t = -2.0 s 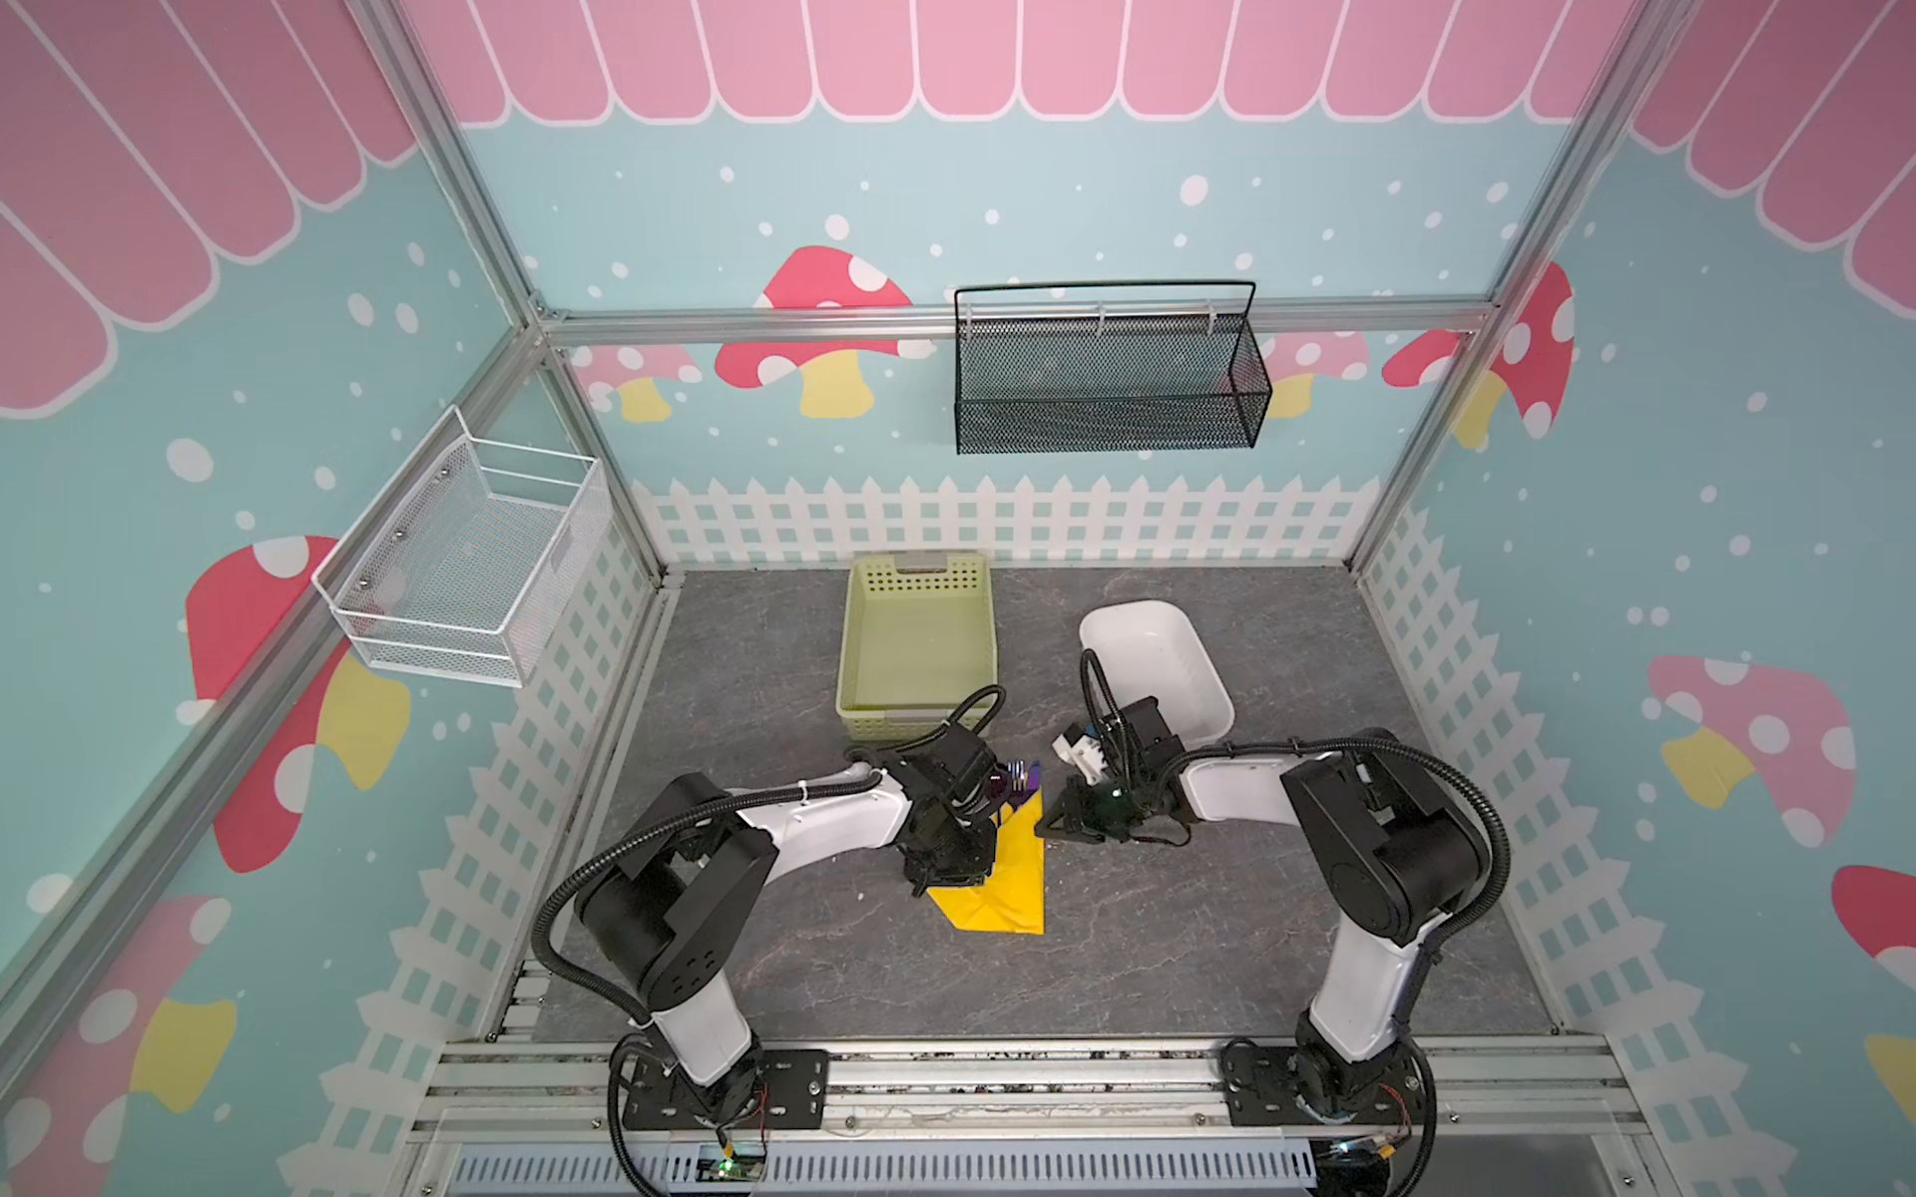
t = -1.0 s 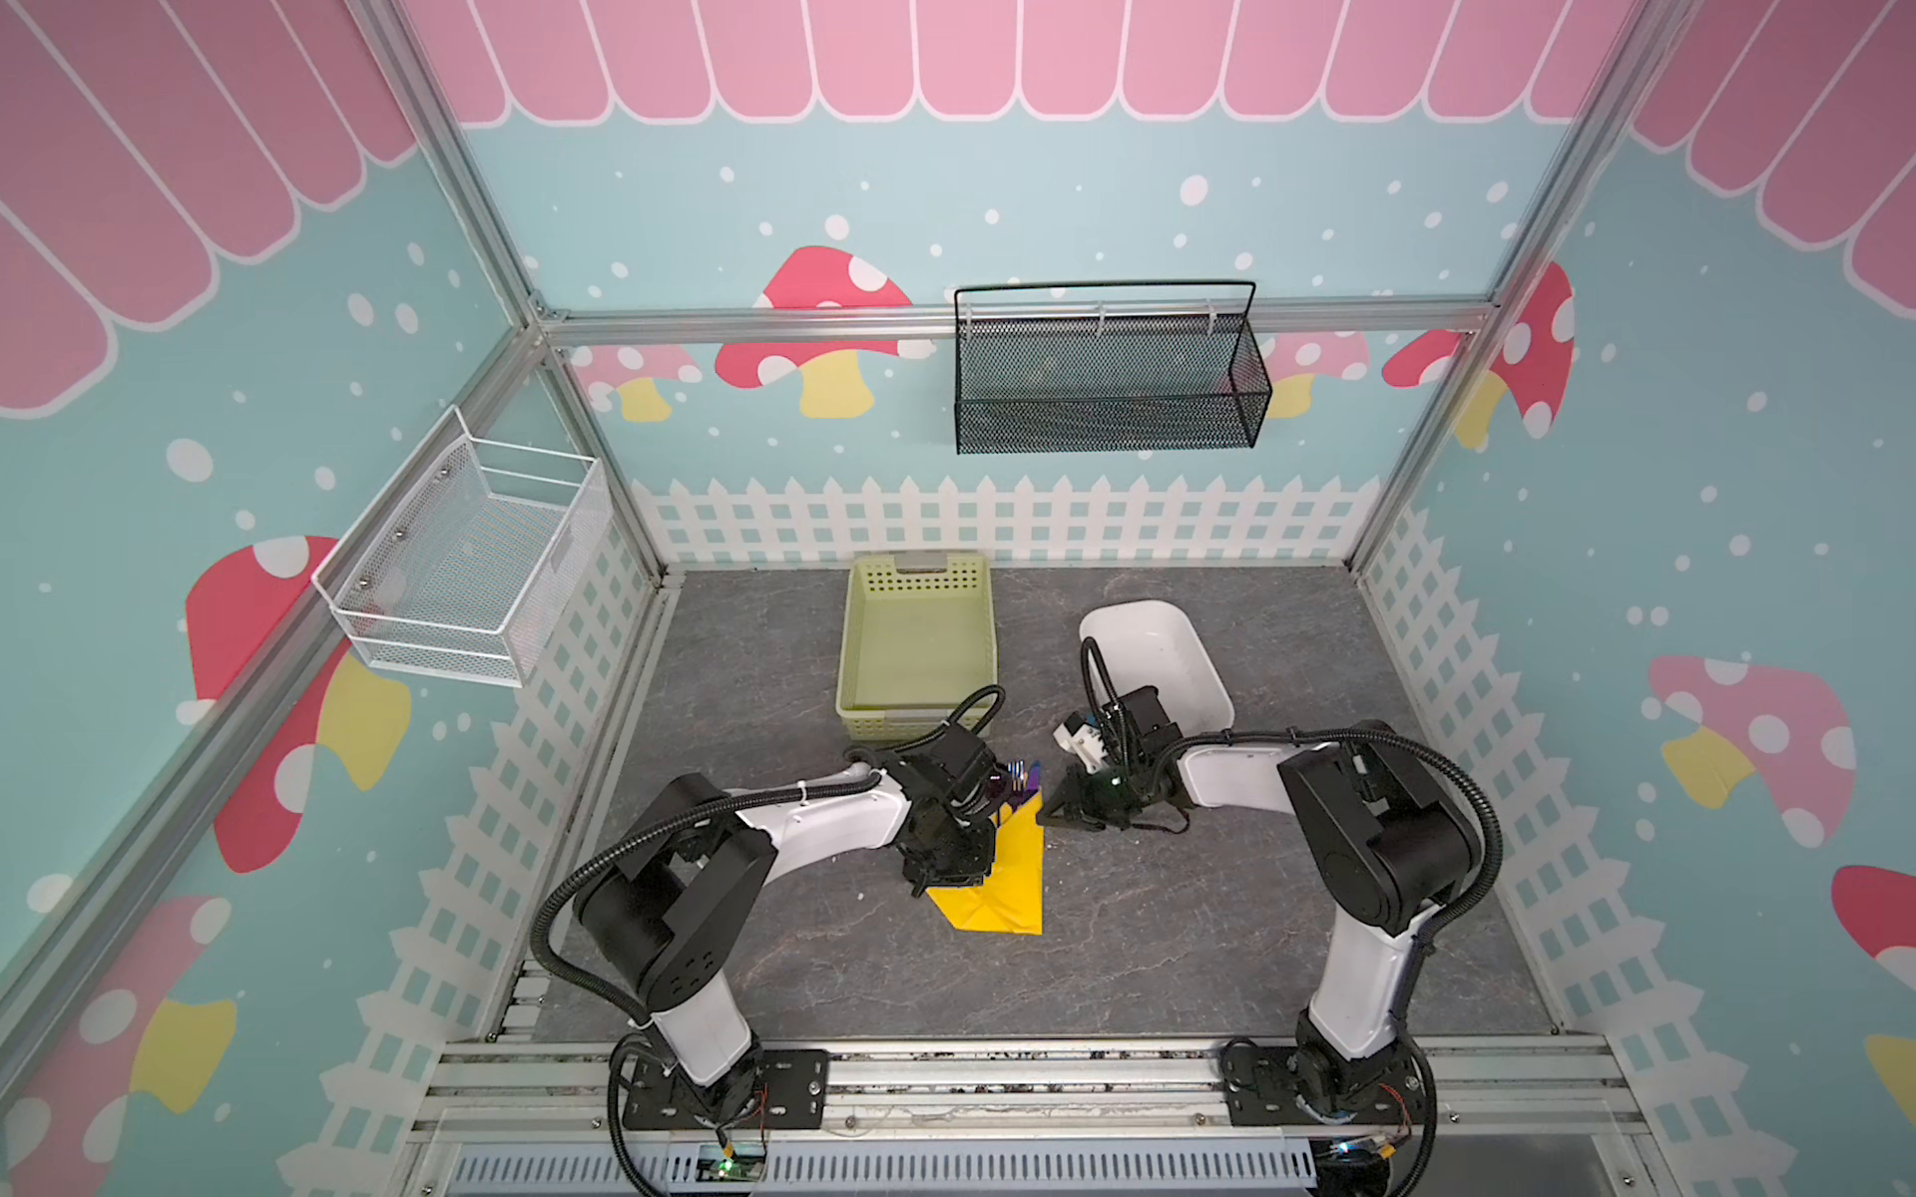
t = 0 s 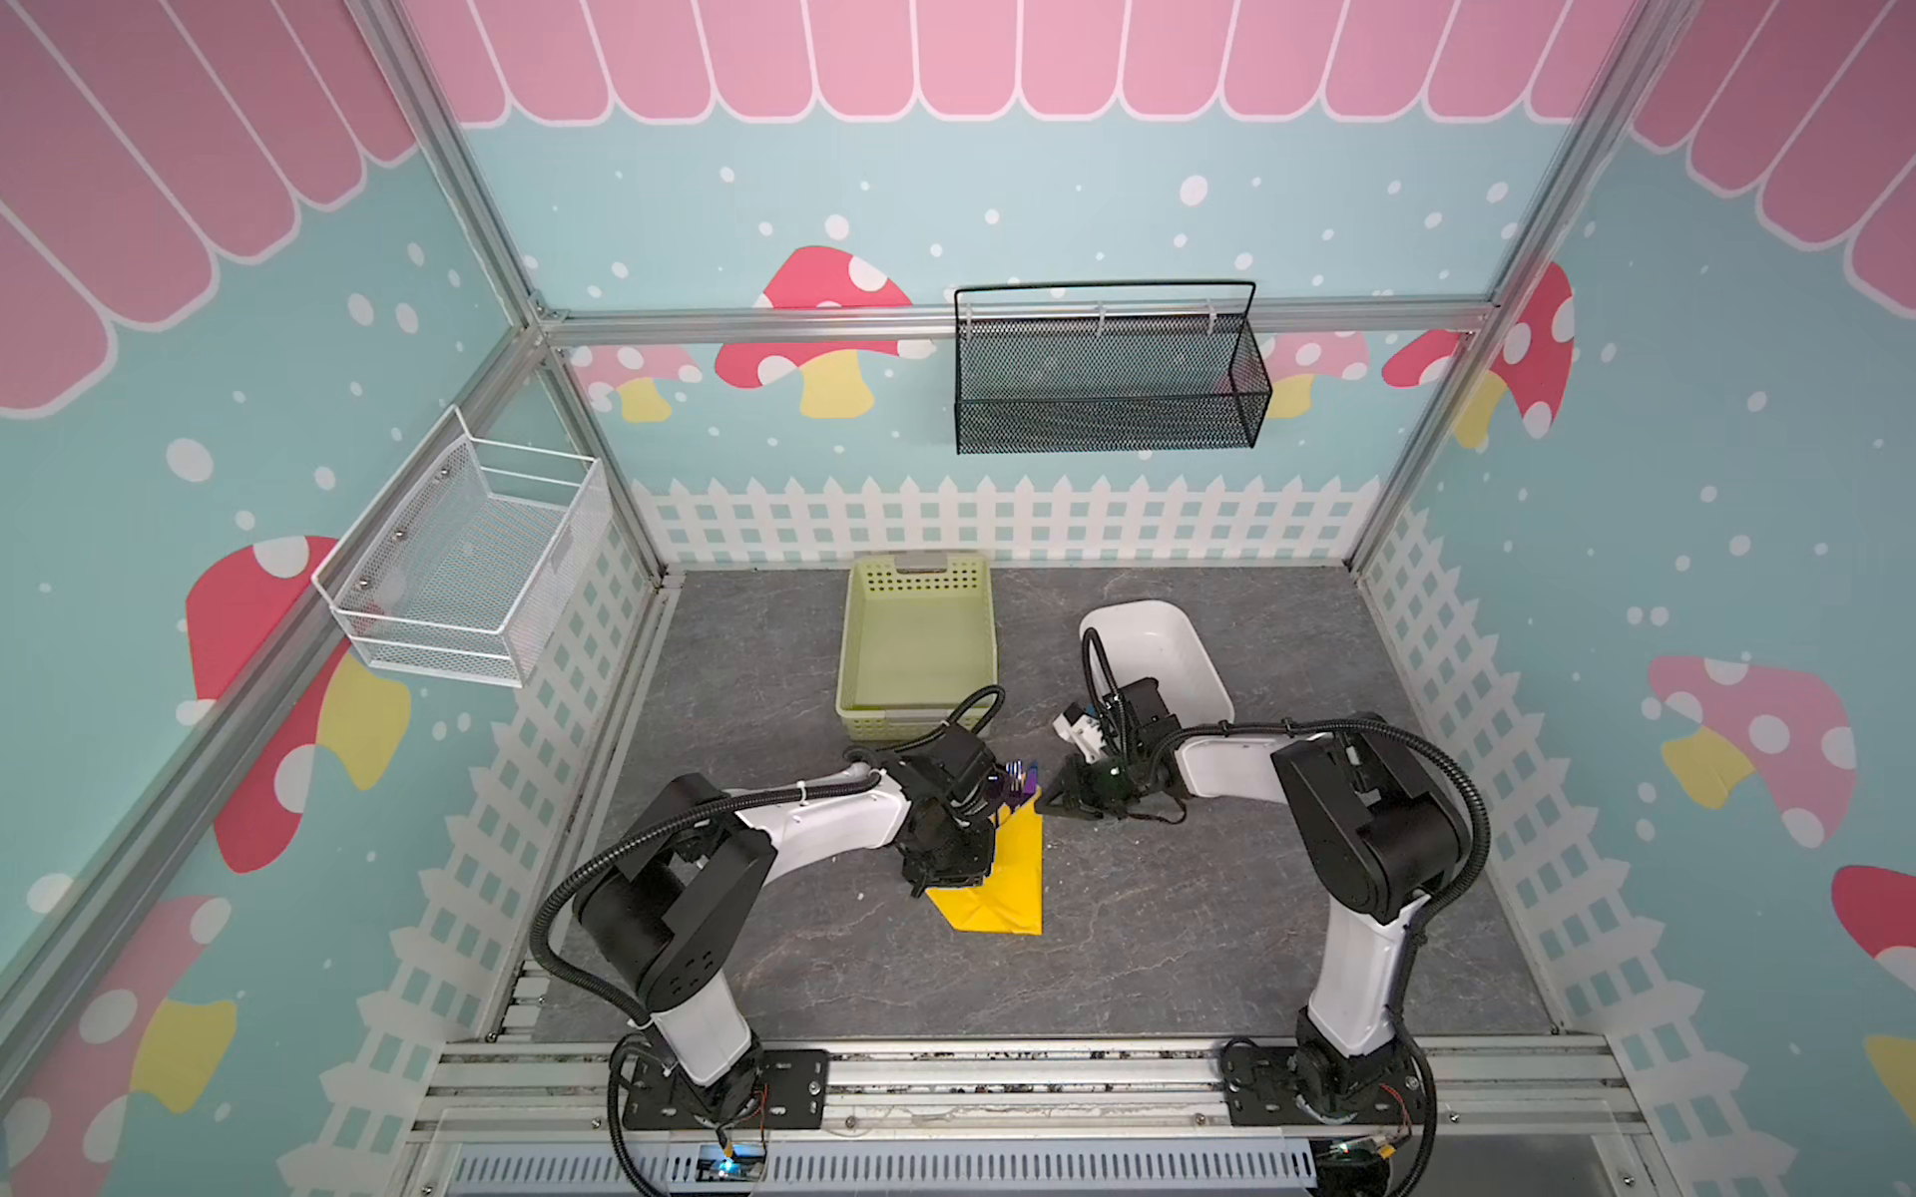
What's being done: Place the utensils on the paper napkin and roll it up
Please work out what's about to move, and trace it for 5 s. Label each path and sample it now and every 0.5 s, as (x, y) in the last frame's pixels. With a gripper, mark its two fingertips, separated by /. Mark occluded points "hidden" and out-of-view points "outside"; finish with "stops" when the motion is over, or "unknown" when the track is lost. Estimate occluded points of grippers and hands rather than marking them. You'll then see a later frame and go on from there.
robot's right gripper: (1038, 806)/(1039, 807) (1038, 791)/(1039, 791) (1035, 786)/(1036, 786) (990, 831)/(991, 831) (985, 853)/(988, 853) (982, 852)/(992, 853) (985, 848)/(993, 849) (984, 879)/(994, 880) (984, 881)/(999, 881) (993, 899)/(1004, 901) (988, 903)/(997, 904)

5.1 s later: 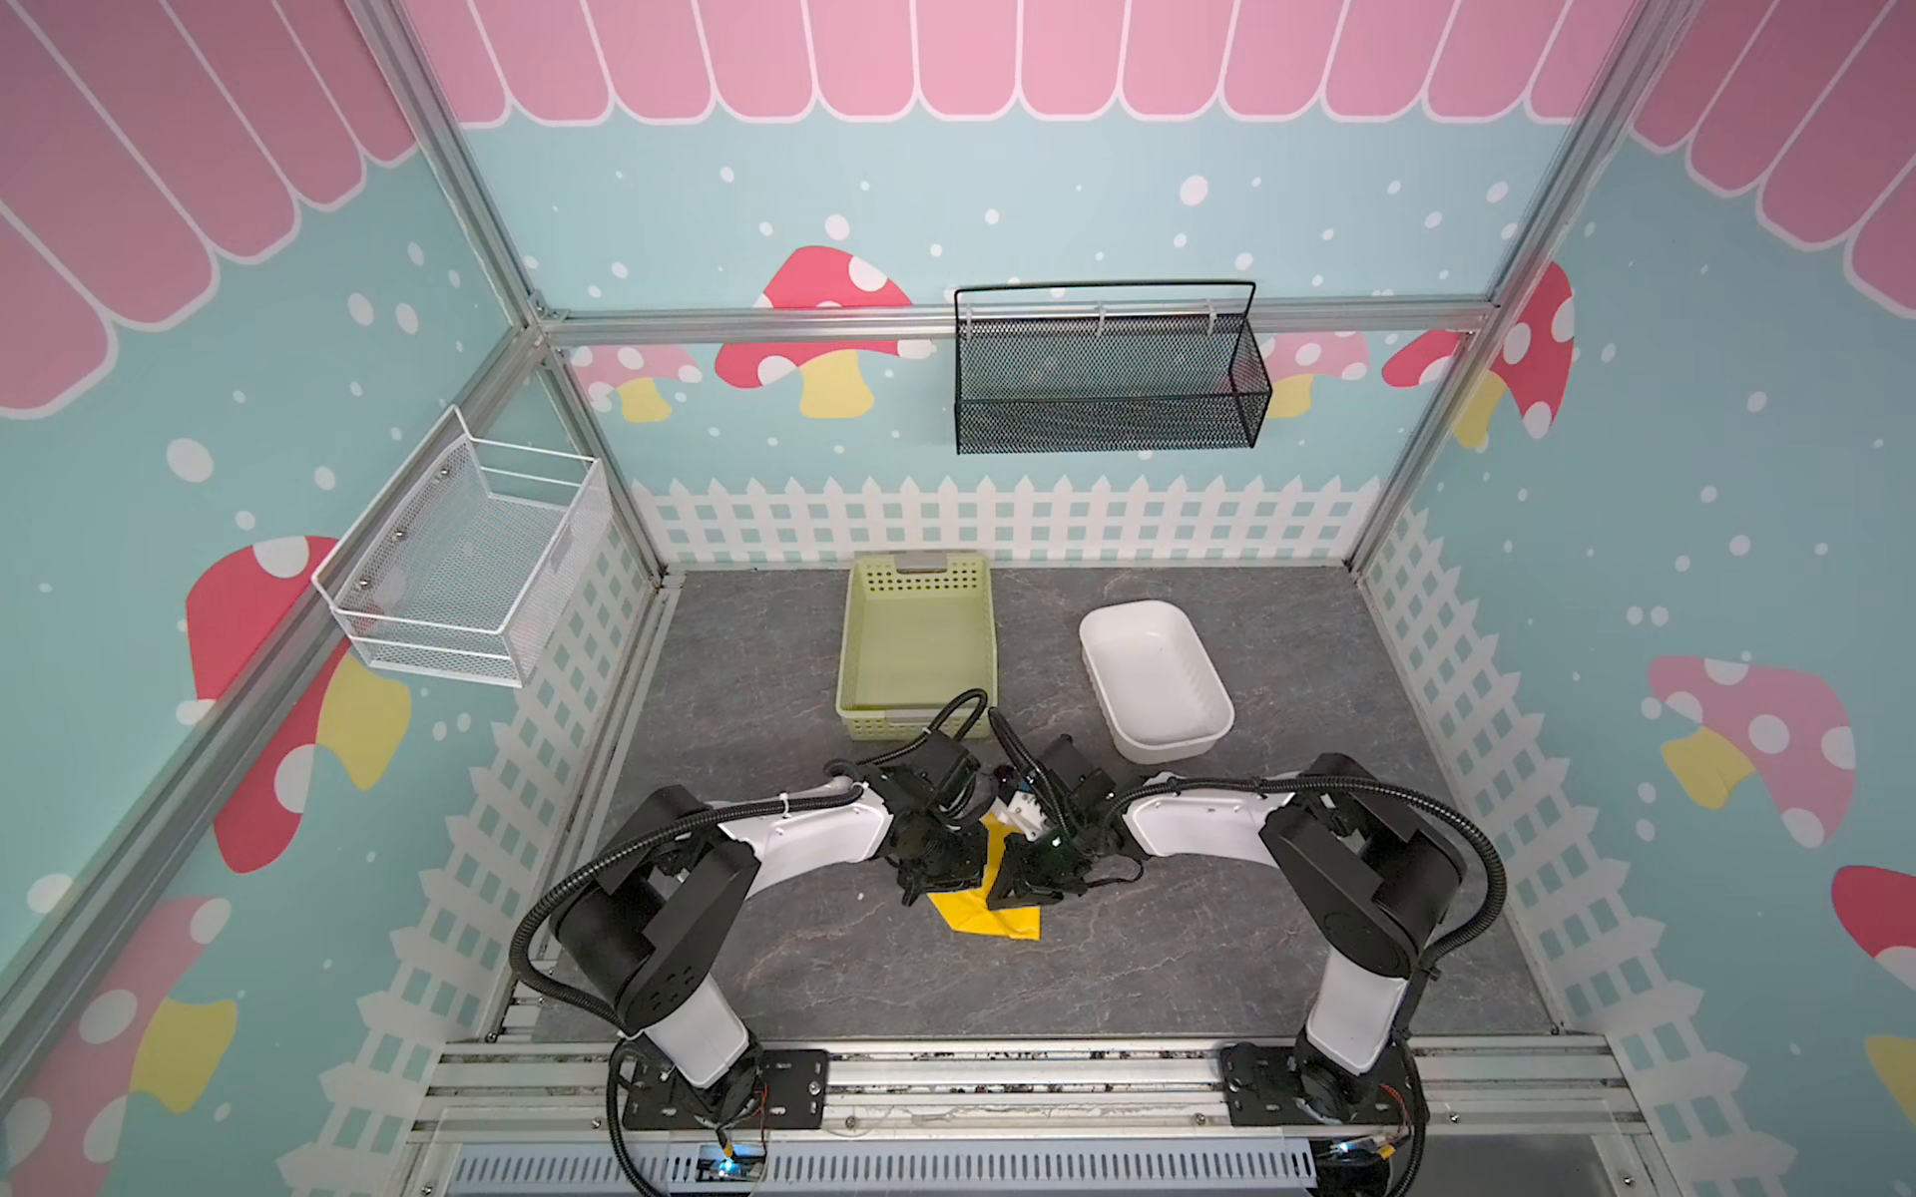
robot's left gripper: (978, 883)/(978, 883) (977, 883)/(977, 883) (951, 849)/(962, 846) (893, 878)/(917, 868) (918, 870)/(941, 860) (926, 879)/(948, 866) (929, 849)/(945, 842) (937, 853)/(939, 852) (982, 859)/(982, 859) (1006, 876)/(1006, 876) (1008, 877)/(1008, 877)

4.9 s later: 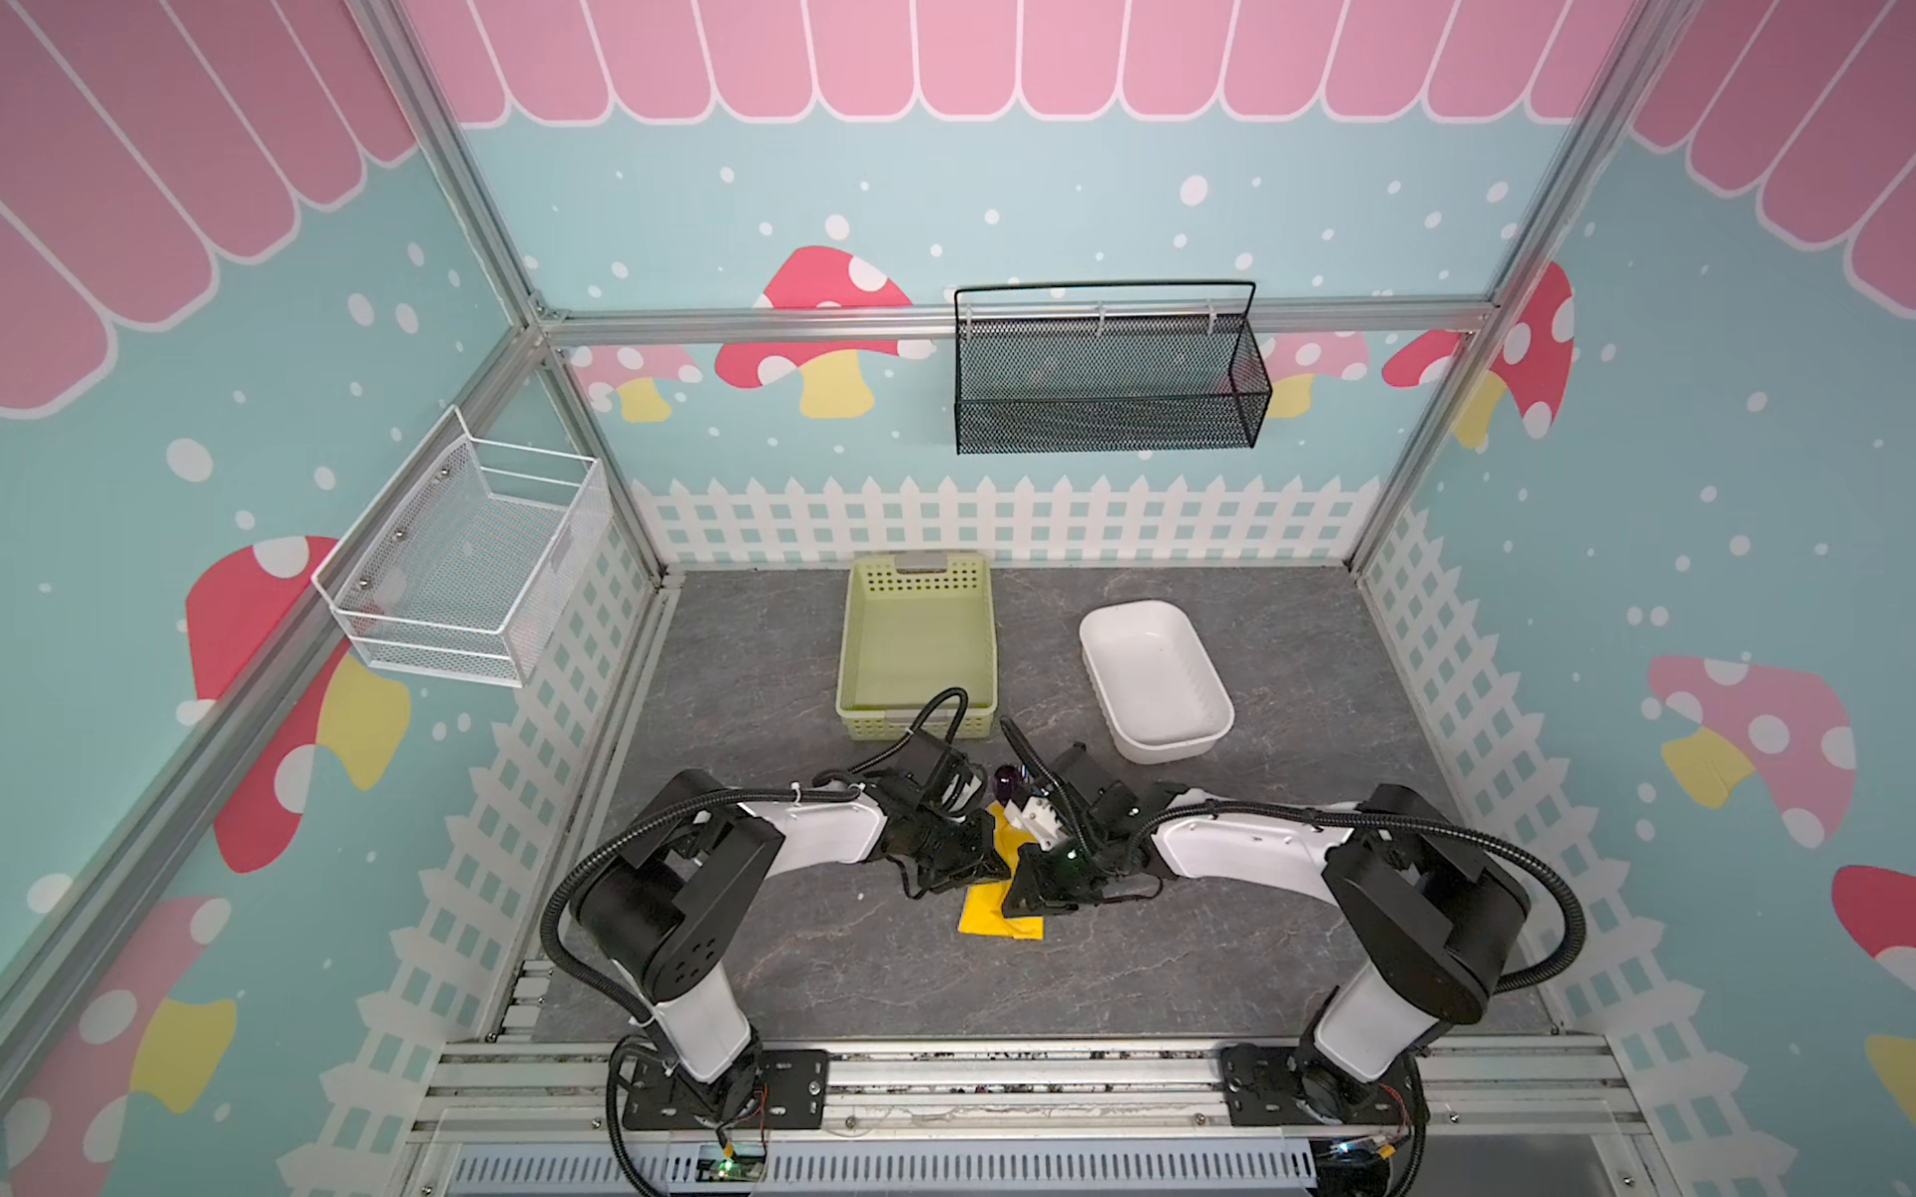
yellow paper napkin: (1003, 874) (1006, 874) (1015, 874) (1021, 872) (1024, 871) (1028, 870) (1034, 869) (1040, 867) (1046, 863) stops
purple spoon: (1006, 829) (1006, 829) (1012, 829) (1018, 829) (1021, 829) (1025, 828) (1033, 827) (1040, 825) stops
purple fork: hidden (1015, 832) (1021, 832) (1027, 830) (1030, 829) (1034, 828) (1042, 827) (1049, 825) stops
robot's left gripper: (1007, 877)/(1007, 877) (1008, 876)/(1009, 876) (1034, 866)/(1034, 866) (1050, 862)/(1050, 862) (1052, 858)/(1052, 858) (1052, 859)/(1052, 859) (1067, 862)/(1067, 862) (1072, 861)/(1072, 861) (1073, 852)/(1073, 852) (1076, 838)/(1076, 838) (1078, 828)/(1078, 828)
robot's right gripper: (1004, 912)/(1009, 912) (1020, 936)/(1022, 936) (1021, 934)/(1023, 934) (1033, 929)/(1034, 929) (1031, 933)/(1032, 933) (1031, 935)/(1031, 936) (1031, 932)/(1032, 933) (1033, 930)/(1033, 930) (1043, 928)/(1043, 929) (1082, 901)/(1082, 902) (1078, 903)/(1079, 904)

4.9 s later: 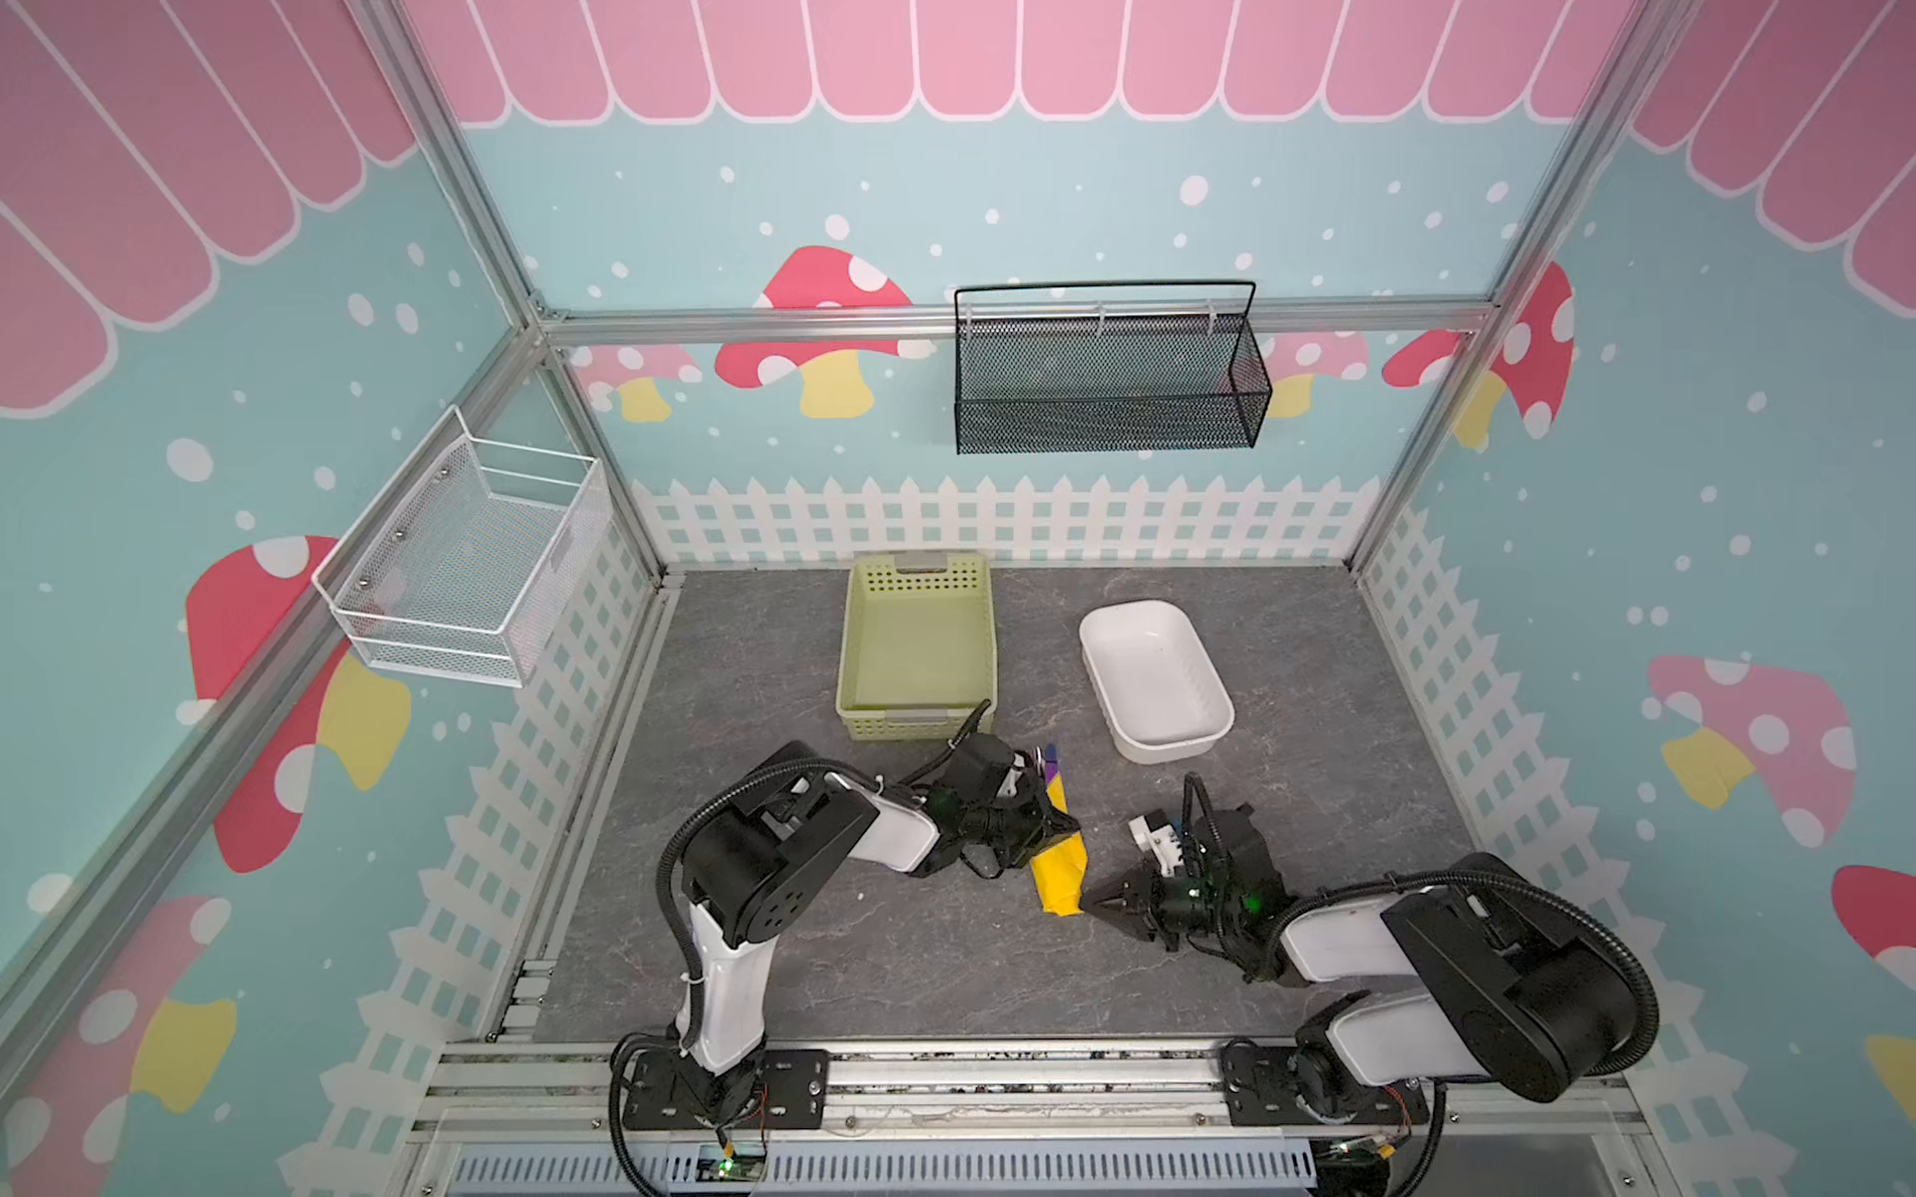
robot's left gripper: (1078, 828)/(1078, 828) (1080, 826)/(1080, 826) (1080, 825)/(1080, 825) (1080, 825)/(1080, 825) (1089, 821)/(1089, 821) (1096, 814)/(1096, 814) (1111, 834)/(1111, 834) stops

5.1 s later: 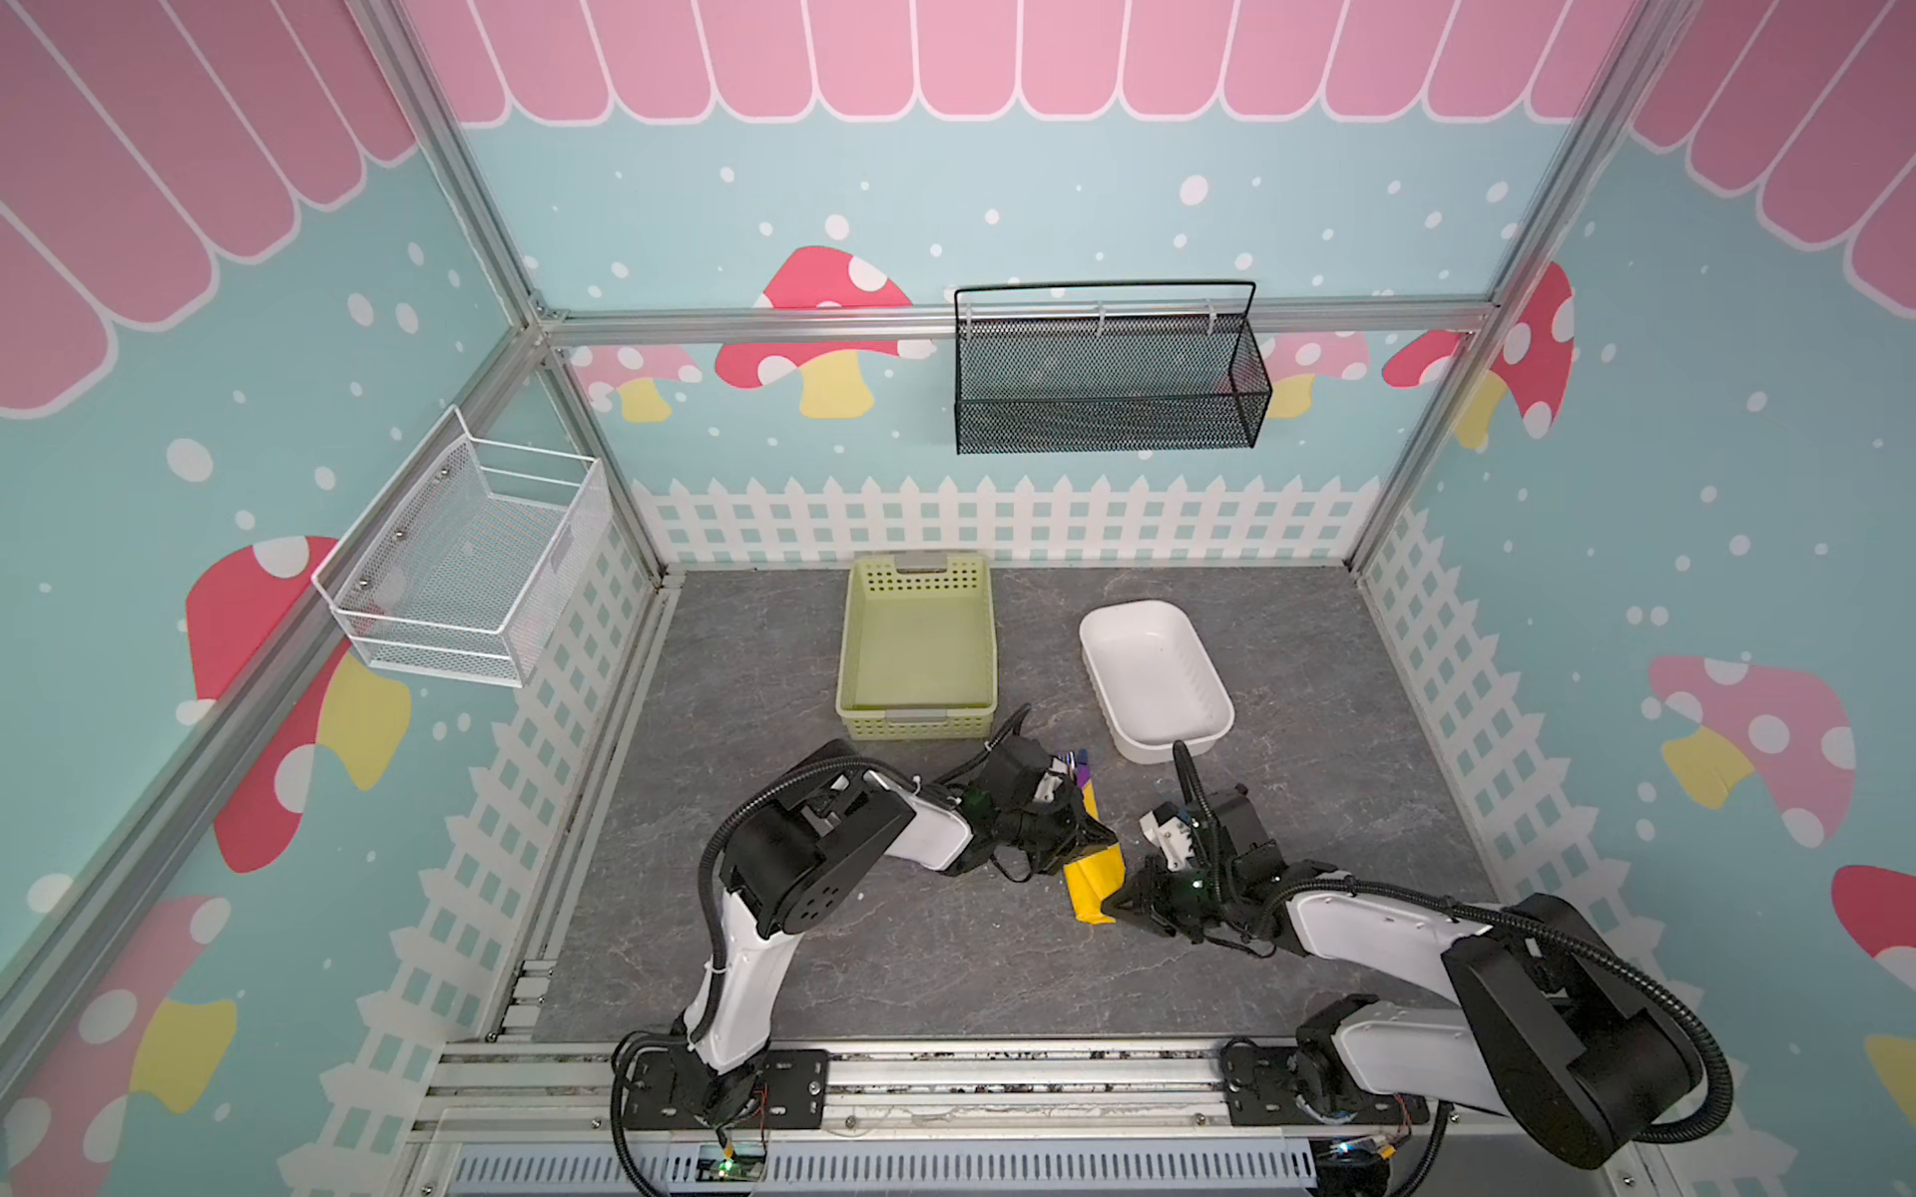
robot's left gripper: (1115, 841)/(1115, 841) (1135, 831)/(1135, 831) (1137, 845)/(1137, 844) (1144, 850)/(1144, 850) (1146, 851)/(1146, 851) (1147, 851)/(1147, 851) (1147, 851)/(1147, 851) (1146, 851)/(1146, 851) (1128, 840)/(1141, 836) (1096, 787)/(1110, 783) (1102, 841)/(1103, 841)

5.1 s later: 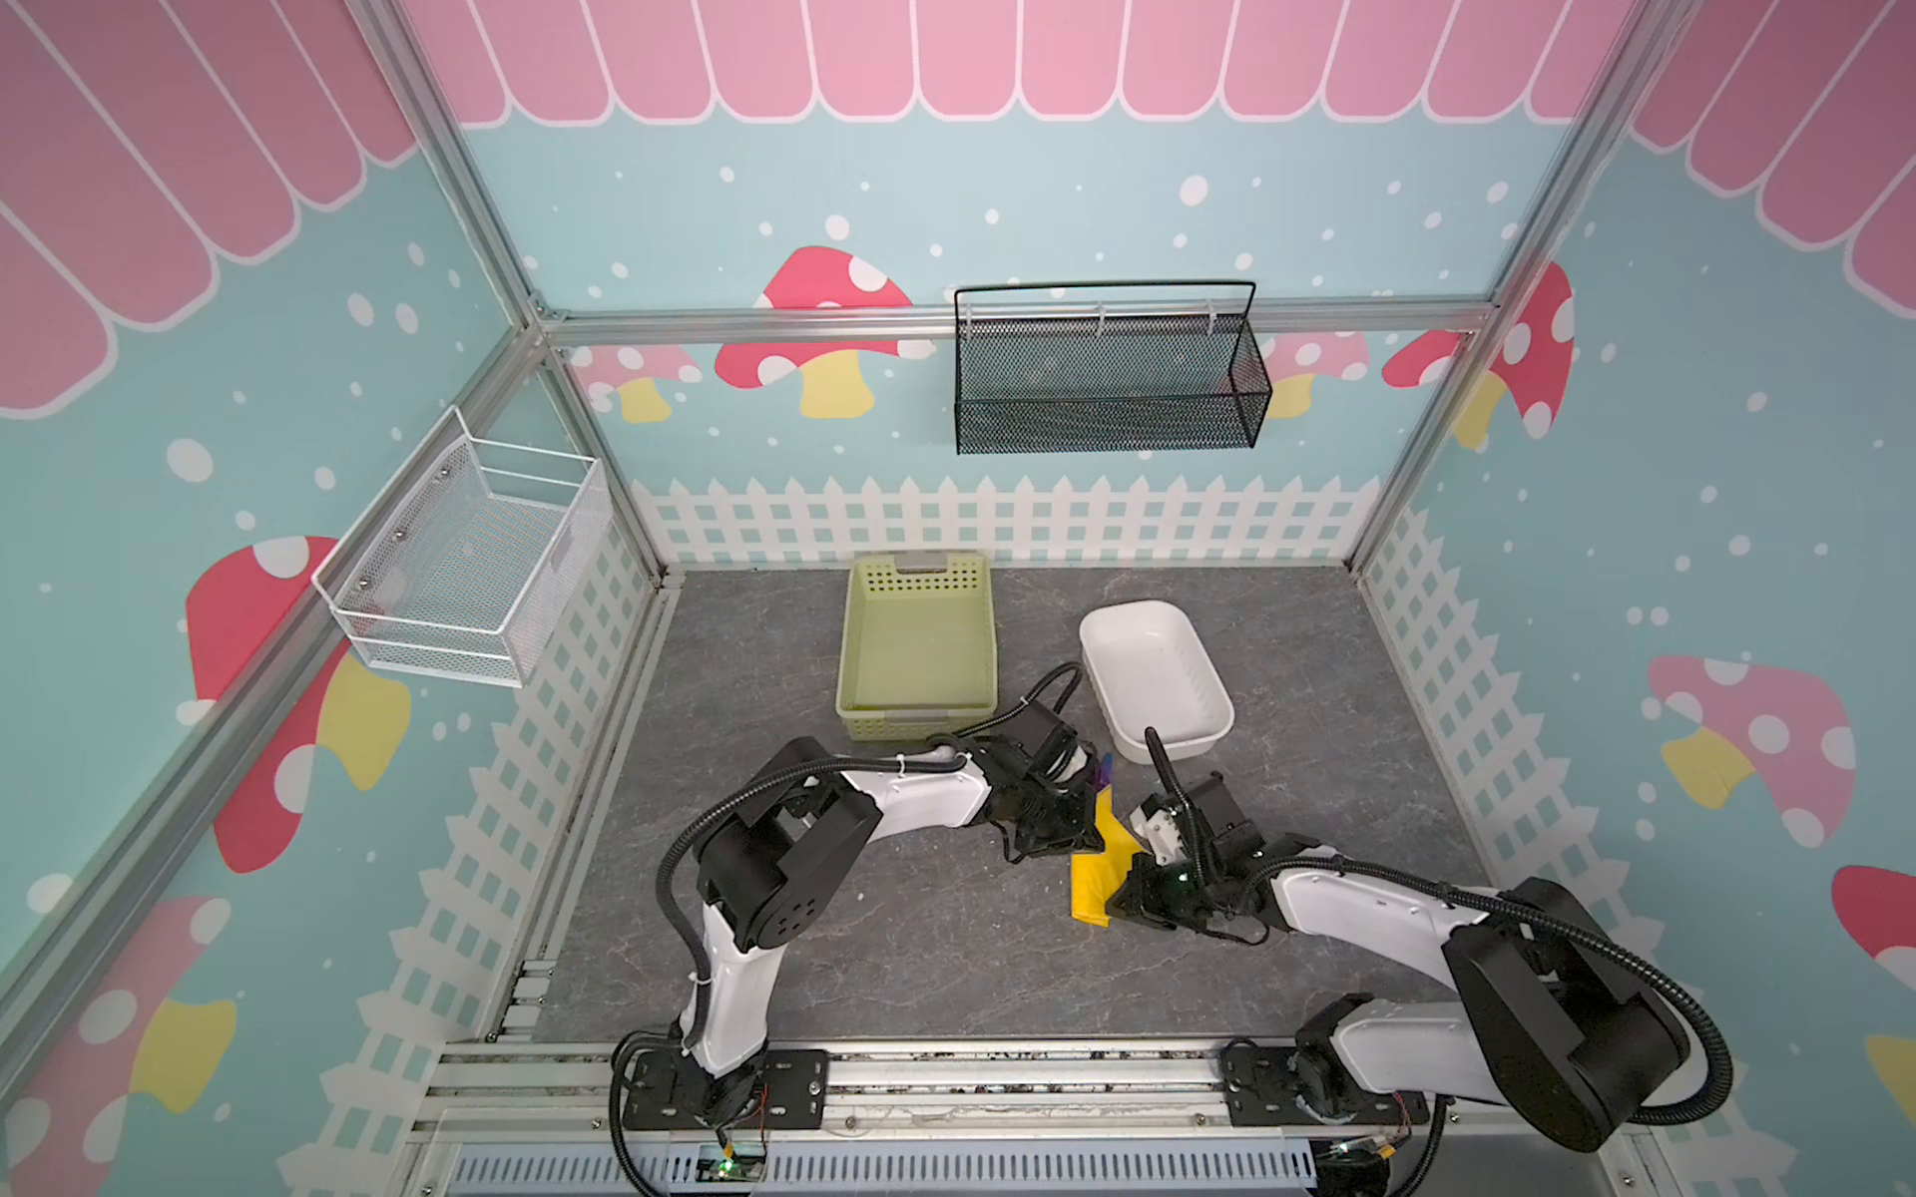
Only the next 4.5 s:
robot's left gripper: (1101, 848)/(1103, 848) (1106, 855)/(1107, 855) (1106, 855)/(1107, 855) (1106, 856)/(1107, 856) (1105, 864)/(1107, 864) (1110, 896)/(1111, 896) (1109, 900)/(1110, 900) (1109, 901)/(1110, 901) (1107, 897)/(1112, 897) (1079, 820)/(1094, 819)
robot's right gripper: (1109, 910)/(1110, 910) (1111, 908)/(1117, 909) (1115, 846)/(1119, 847) (1114, 845)/(1116, 846) stops

